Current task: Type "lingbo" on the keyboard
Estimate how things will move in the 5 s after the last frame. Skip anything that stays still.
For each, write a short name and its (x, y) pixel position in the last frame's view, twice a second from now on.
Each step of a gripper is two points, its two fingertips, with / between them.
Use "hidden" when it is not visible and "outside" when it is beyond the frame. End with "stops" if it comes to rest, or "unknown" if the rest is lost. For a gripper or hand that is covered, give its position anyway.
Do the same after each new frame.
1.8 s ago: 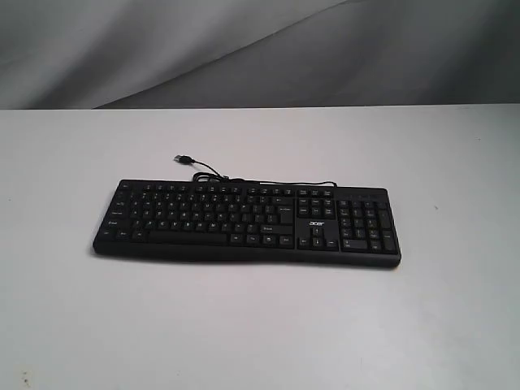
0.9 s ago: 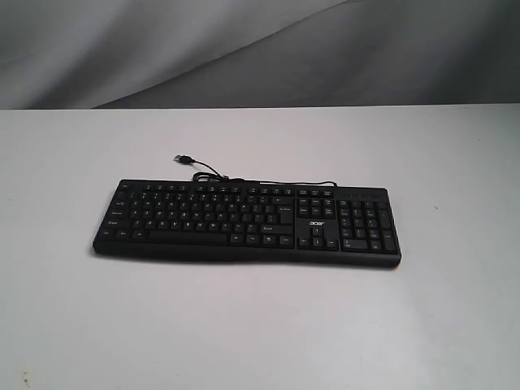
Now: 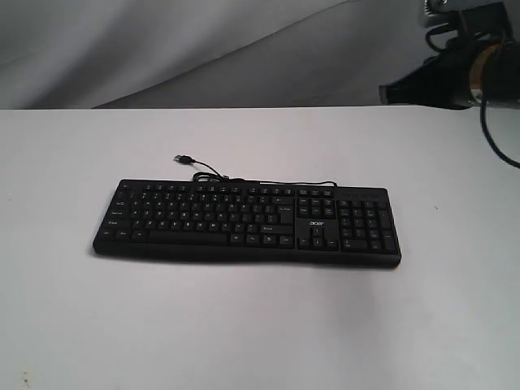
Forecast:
black robot gripper: (379, 90)/(381, 99) (328, 95)/(332, 105) (249, 200)/(254, 205) (218, 231)/(225, 235) (223, 228)/(230, 233) (226, 232)/(234, 237) (227, 232)/(234, 237) (223, 228)/(230, 233) (217, 222)/(223, 226) (215, 221)/(221, 225) (214, 220)/(220, 224)

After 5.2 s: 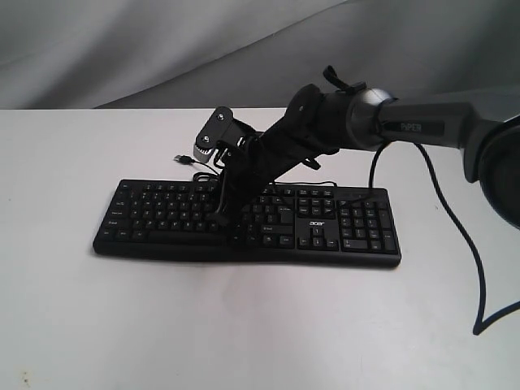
black robot gripper: (213, 219)/(219, 223) (213, 220)/(219, 224) (213, 220)/(220, 224) (214, 222)/(221, 226) (213, 227)/(220, 231) (205, 235)/(212, 240) (198, 244)/(205, 248) (195, 247)/(202, 252) (185, 237)/(192, 242) (177, 231)/(185, 236) (178, 231)/(185, 236)

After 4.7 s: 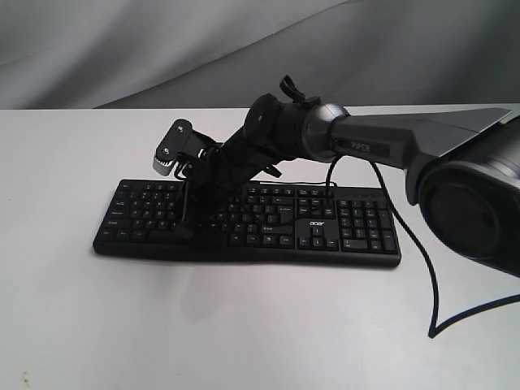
black robot gripper: (177, 231)/(184, 236) (178, 231)/(186, 236) (182, 233)/(189, 238) (189, 230)/(197, 235) (207, 206)/(214, 210) (226, 212)/(232, 217) (227, 214)/(234, 219) (228, 218)/(235, 223) (224, 197)/(231, 202) outside outside

